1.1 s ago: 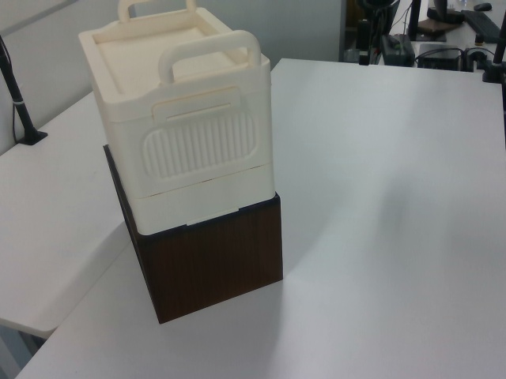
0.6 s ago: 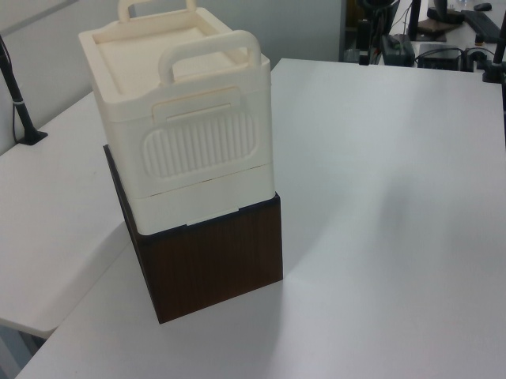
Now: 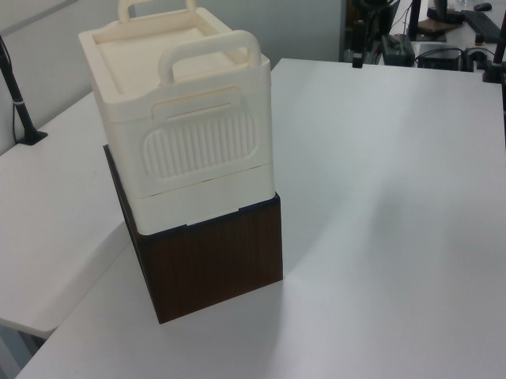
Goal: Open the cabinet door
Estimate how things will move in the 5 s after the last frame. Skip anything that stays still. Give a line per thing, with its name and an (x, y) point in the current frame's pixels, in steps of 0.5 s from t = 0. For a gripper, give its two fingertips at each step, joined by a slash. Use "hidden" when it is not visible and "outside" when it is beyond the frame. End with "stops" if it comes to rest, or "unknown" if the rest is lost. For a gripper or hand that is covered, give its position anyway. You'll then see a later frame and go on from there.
cream cabinet door: hidden hidden hidden hidden hidden hidden hidden (244, 99) (258, 93) (265, 89) (267, 87)
gripper: (368, 52)/(358, 68) (323, 75)/(322, 94) (298, 91)/(305, 110) (276, 100)/(290, 121) (263, 111)/(276, 128) (262, 116)/(271, 129) (266, 121)/(269, 126) (276, 119)/(279, 124) (327, 94)/(337, 103) (338, 42)/(355, 55) (331, 32)/(354, 45)

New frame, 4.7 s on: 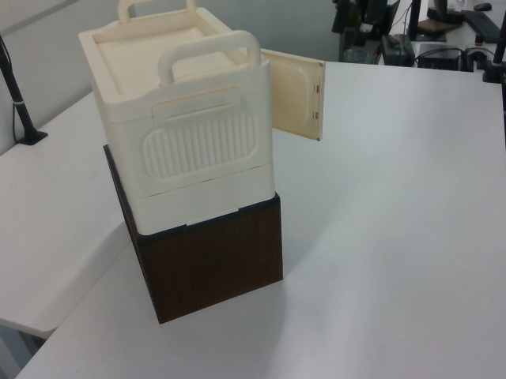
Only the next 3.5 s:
cream cabinet door: (266, 88) (268, 87) (269, 86) (273, 75) (271, 65) (266, 61) stops
gripper: (338, 34)/(356, 46) (330, 39)/(355, 52) (320, 74)/(345, 89) (315, 67)/(333, 81) (325, 54)/(336, 69) (337, 45)/(342, 61) (357, 46)/(357, 62) (373, 44)/(365, 62)

